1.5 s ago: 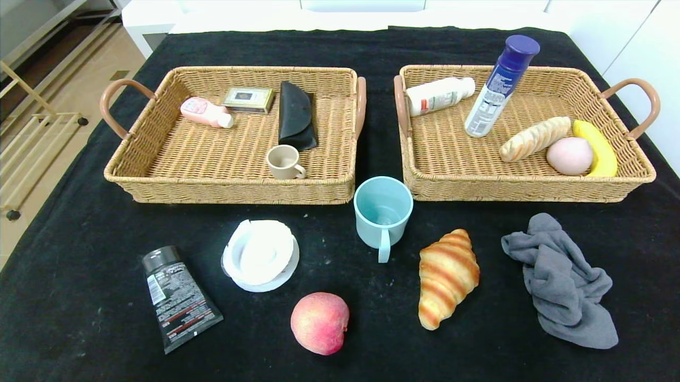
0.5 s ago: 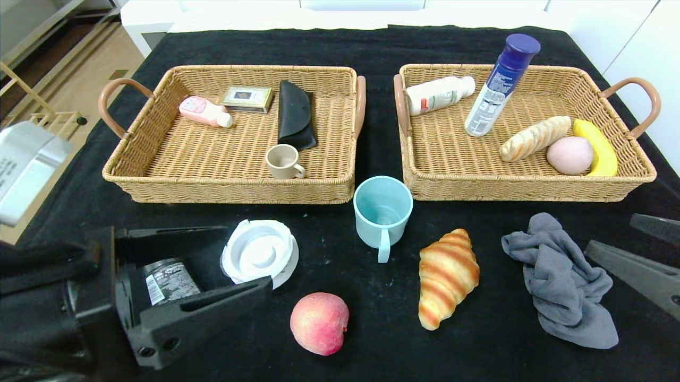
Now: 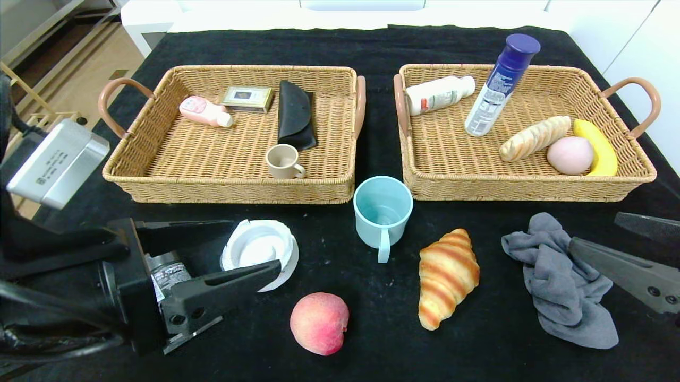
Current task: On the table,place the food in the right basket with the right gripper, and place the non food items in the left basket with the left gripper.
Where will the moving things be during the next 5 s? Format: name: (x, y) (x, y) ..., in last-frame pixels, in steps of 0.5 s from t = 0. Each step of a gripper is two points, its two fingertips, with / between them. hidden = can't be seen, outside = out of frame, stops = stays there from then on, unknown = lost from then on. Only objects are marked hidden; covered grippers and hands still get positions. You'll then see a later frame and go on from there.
robot's left gripper: (235, 227)/(280, 268) (221, 220)/(266, 261) (210, 213)/(255, 254) (212, 218)/(257, 260) stops
robot's right gripper: (574, 251)/(614, 223) (565, 250)/(607, 224) (544, 219)/(595, 202) (495, 223)/(557, 210) (486, 232)/(550, 225) (453, 238)/(519, 244) (431, 249)/(499, 252) (417, 251)/(485, 254) (413, 257)/(479, 260) (412, 262)/(476, 266) (410, 265)/(473, 269)

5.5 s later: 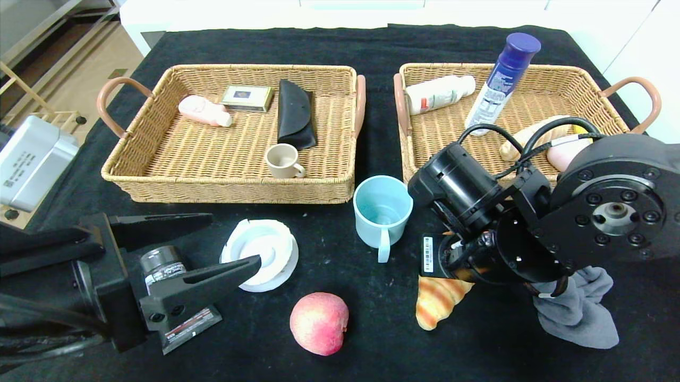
croissant: (445, 277) (445, 277) (449, 281) (477, 253) (493, 199) (491, 149) (484, 117) (481, 109) (479, 110) (477, 114) (474, 123)
robot's right gripper: (423, 267)/(459, 270) (427, 270)/(456, 272) (429, 271)/(458, 273) (454, 241)/(486, 243) (471, 184)/(504, 187) (470, 127)/(501, 131) (469, 96)/(498, 102) (468, 86)/(495, 92) (464, 93)/(491, 99) (452, 94)/(496, 103) (447, 94)/(499, 105)

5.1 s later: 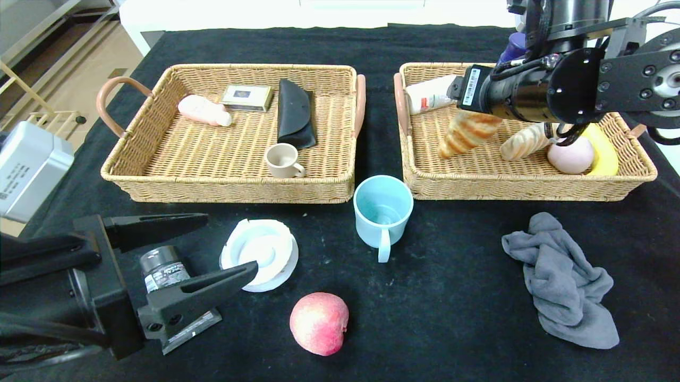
croissant: (474, 126) (482, 140) (492, 155) stops
grey cloth: (562, 282) (562, 282) (562, 282) (562, 282) (562, 282) (562, 282) (562, 282) (561, 282) (555, 280) (547, 276) (539, 272)
robot's right gripper: (446, 94)/(500, 105) (441, 98)/(498, 108) (457, 117)/(521, 124) (502, 174)/(573, 171) (538, 236)/(605, 225) (536, 271)/(600, 259) (518, 280)/(578, 270) (528, 284)/(562, 278) (537, 284)/(546, 282) (538, 272)/(548, 271) (525, 273)/(534, 270)

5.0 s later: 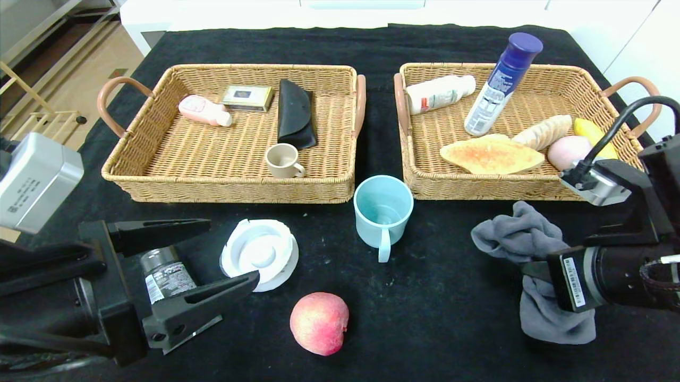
grey cloth: (539, 272) (492, 300) (452, 318) (426, 321) (415, 320) (409, 317) stops
robot's left gripper: (212, 226)/(258, 278) (215, 227)/(261, 277) (217, 229)/(263, 278) (214, 226)/(260, 277) (214, 228)/(260, 278) (215, 228)/(261, 278) (217, 232)/(263, 282) (220, 234)/(265, 283) (219, 235)/(264, 285) (215, 237)/(264, 283) (190, 226)/(249, 260)
robot's right gripper: (525, 273)/(534, 270) (475, 305)/(484, 302) (439, 334)/(448, 330) (407, 331)/(416, 327) (387, 338)/(420, 322) (383, 335)/(434, 312) (400, 325)/(459, 298) (464, 289)/(515, 262) (479, 265)/(517, 230) (499, 246)/(529, 209) (507, 248)/(537, 213)

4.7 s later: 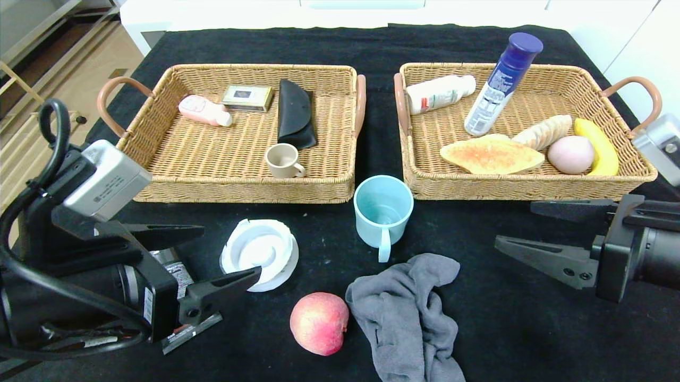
black cosmetic tube: (180, 299) (180, 299) (180, 299) (180, 299) (180, 299) (180, 299) (176, 300) (173, 301) (172, 301) (167, 301) (140, 258)
robot's left gripper: (206, 232)/(260, 273) (169, 233)/(238, 247) (133, 255)/(209, 242) (132, 285)/(206, 262) (135, 303)/(206, 275) (141, 304)/(209, 277) (149, 303)/(209, 279) (165, 297)/(192, 286) (165, 298)/(191, 287) (163, 298)/(188, 289) (139, 258)/(163, 249)
robot's right gripper: (502, 247)/(532, 211) (515, 244)/(545, 209) (526, 246)/(552, 208) (527, 243)/(554, 206) (520, 245)/(548, 210) (518, 246)/(547, 211) (517, 247)/(546, 212) (516, 248)/(544, 213) (514, 250)/(542, 215) stops

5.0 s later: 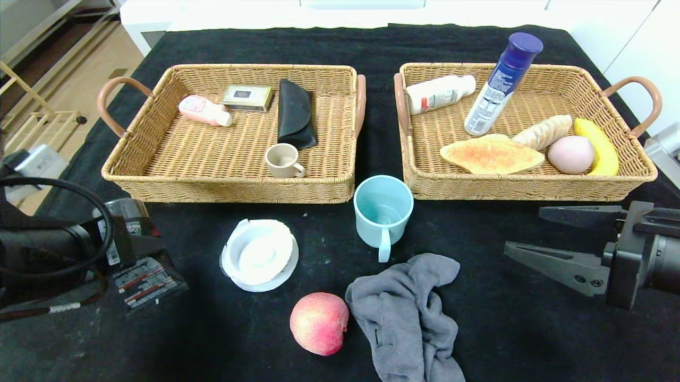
black cosmetic tube: (140, 258) (163, 187) (186, 116) (214, 98) (241, 108) (258, 122) stops
robot's left gripper: (139, 258)/(163, 249) (142, 172)/(164, 162) (181, 117)/(200, 109) (209, 93)/(227, 86) (231, 98)/(247, 92) (224, 108)/(259, 95) (224, 129)/(269, 116) (210, 183)/(266, 177) (202, 230)/(261, 233) (205, 241)/(263, 244) (207, 244)/(253, 247)

